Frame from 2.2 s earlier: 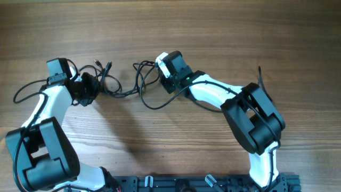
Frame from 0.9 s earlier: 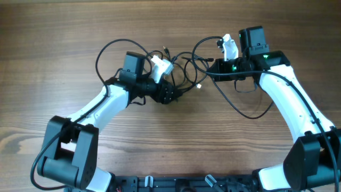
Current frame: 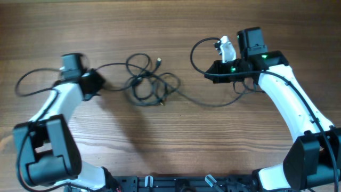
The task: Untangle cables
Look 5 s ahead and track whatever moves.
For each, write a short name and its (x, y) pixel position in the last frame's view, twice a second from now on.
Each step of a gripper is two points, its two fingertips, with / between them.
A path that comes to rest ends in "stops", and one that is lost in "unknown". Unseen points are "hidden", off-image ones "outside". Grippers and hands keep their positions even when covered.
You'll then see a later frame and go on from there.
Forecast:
long black cable: (200, 93) (193, 99) (195, 101) (197, 99) (205, 95) (223, 85) (241, 73) (253, 65) (249, 67) (244, 70) (238, 73)
black USB cable: (137, 76) (134, 78) (139, 79) (139, 78) (141, 79) (135, 78) (128, 78) (123, 77) stops
thin coiled black cable: (152, 89) (143, 91) (147, 90) (147, 89) (150, 88) (148, 88) (145, 88) stops
robot's left gripper: (101, 83)/(102, 83) (108, 84)/(123, 69) (121, 82)/(137, 72) (111, 95)/(132, 84) (133, 98)/(154, 91) (109, 100)/(121, 93) (102, 101)/(114, 94) (102, 102)/(118, 91) (102, 102)/(120, 91) stops
robot's right gripper: (205, 75)/(205, 75) (179, 88)/(188, 84) (173, 111)/(176, 109) (175, 107)/(176, 107) (170, 91)/(171, 91) (258, 46)/(258, 46) (303, 64)/(303, 64) (243, 62)/(263, 70) (221, 78)/(242, 82) (214, 60)/(232, 64) (206, 77)/(223, 80)

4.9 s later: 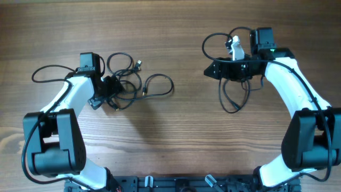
long black cable: (240, 72) (232, 75) (228, 76) (229, 76) (257, 62) (278, 55) stops
black USB cable: (123, 77) (123, 77) (123, 77) (123, 77) (123, 77) (123, 77) (125, 78) (139, 83) (153, 87) (161, 89) (161, 89)
thin coiled black cable: (143, 88) (143, 88) (143, 88) (143, 88) (143, 88) (143, 88) (145, 88) (157, 88) (170, 87) (177, 87) (177, 87)
robot's left gripper: (103, 101)/(120, 90) (104, 101)/(121, 90) (104, 101)/(121, 89) (105, 101)/(121, 90) (106, 101)/(121, 90) (106, 100)/(121, 89) (111, 97)/(119, 91) (131, 92)/(131, 92) (161, 98)/(162, 98) (162, 99)/(164, 99) (156, 101)/(156, 101)
robot's right gripper: (205, 73)/(220, 75) (194, 70)/(209, 71) (183, 85)/(198, 85) (184, 99)/(184, 99) (247, 89)/(247, 89) (276, 84)/(278, 84) (239, 68)/(253, 82) (254, 55)/(265, 74) stops

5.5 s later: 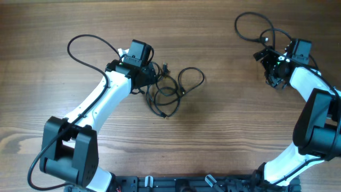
black USB cable: (160, 88) (160, 88) (160, 88) (160, 88) (160, 88) (160, 88) (160, 88) (160, 88) (162, 88) (163, 88) (163, 75)
robot's left gripper: (129, 82)/(151, 75) (140, 79)/(142, 79) (134, 79)/(137, 78) (134, 80)/(138, 78) (137, 79)/(139, 78) (138, 80)/(140, 79) (138, 80)/(142, 78) (138, 80)/(142, 78) (138, 80)/(142, 78) (138, 80)/(142, 78) (140, 81)/(142, 80)
robot's right gripper: (255, 55)/(266, 74) (255, 54)/(266, 73) (257, 54)/(258, 77) (229, 76)/(242, 93) (201, 92)/(203, 94) (146, 88)/(154, 89) (148, 80)/(155, 83) (148, 91)/(154, 95) (150, 78)/(157, 82) (155, 82)/(156, 82) (154, 73)/(154, 73)

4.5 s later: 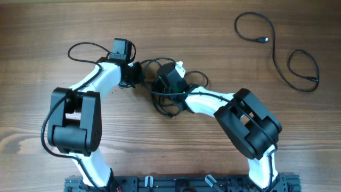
black USB cable: (163, 88) (163, 75) (164, 84) (165, 83) (163, 90) (161, 91) (162, 92) (163, 92) (180, 78) (179, 86) (159, 100)
thin coiled black cable: (181, 89) (176, 81) (180, 88) (181, 87) (178, 92) (177, 97) (182, 99) (186, 100) (206, 91) (210, 90) (210, 90)
robot's left gripper: (138, 80)/(142, 78) (140, 81)/(142, 80) (142, 77)/(146, 73) (135, 77)/(139, 72) (151, 81)/(157, 77) (155, 80)/(155, 80) (154, 80)/(154, 80) (154, 80)/(154, 80) (120, 85)/(120, 85) (119, 82)/(119, 82) (153, 79)/(157, 78)
robot's right gripper: (155, 82)/(156, 82) (154, 73)/(154, 73) (165, 82)/(165, 83) (166, 82)/(166, 82) (163, 88)/(163, 88) (159, 85)/(170, 87) (167, 90)/(178, 93) (172, 100)/(174, 100) (236, 61)/(236, 62) (228, 74)/(229, 74) (160, 88)/(161, 88)

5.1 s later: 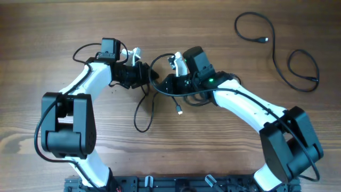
black USB cable: (155, 102) (168, 106) (168, 106) (162, 105) (166, 98) (227, 68) (282, 89) (292, 96) stops
thin coiled black cable: (210, 90) (210, 90) (210, 90) (210, 90) (210, 90) (210, 90) (210, 90) (210, 90) (210, 90) (222, 82) (242, 68)
robot's left gripper: (151, 81)/(159, 77) (152, 81)/(160, 76) (155, 79)/(158, 78) (155, 79)/(158, 78) (148, 79)/(159, 71) (138, 78)/(148, 68) (138, 78)/(148, 68) (137, 79)/(148, 69) (132, 82)/(145, 70) (119, 87)/(135, 73) (119, 87)/(135, 73)
robot's right gripper: (156, 89)/(157, 89) (149, 92)/(164, 92) (149, 101)/(161, 105) (145, 90)/(152, 91) (157, 91)/(158, 91) (223, 39)/(223, 39) (294, 78)/(305, 96) (262, 53)/(287, 63) (185, 85)/(207, 86) (183, 94)/(190, 93) (215, 66)/(215, 66)

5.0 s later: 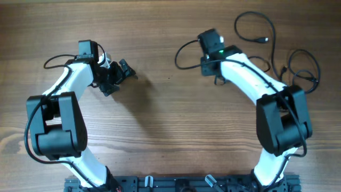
robot's left gripper: (119, 87)/(135, 73) (119, 86)/(135, 72) (128, 82)/(149, 76) stops
robot's right gripper: (215, 66)/(215, 66) (213, 62)/(238, 62) (213, 62)/(237, 62) (212, 62)/(237, 62) (212, 62)/(237, 62) (212, 62)/(237, 62) (212, 62)/(237, 62) (212, 62)/(237, 62) (212, 62)/(237, 62) (212, 61)/(237, 61) (218, 40)/(245, 41)

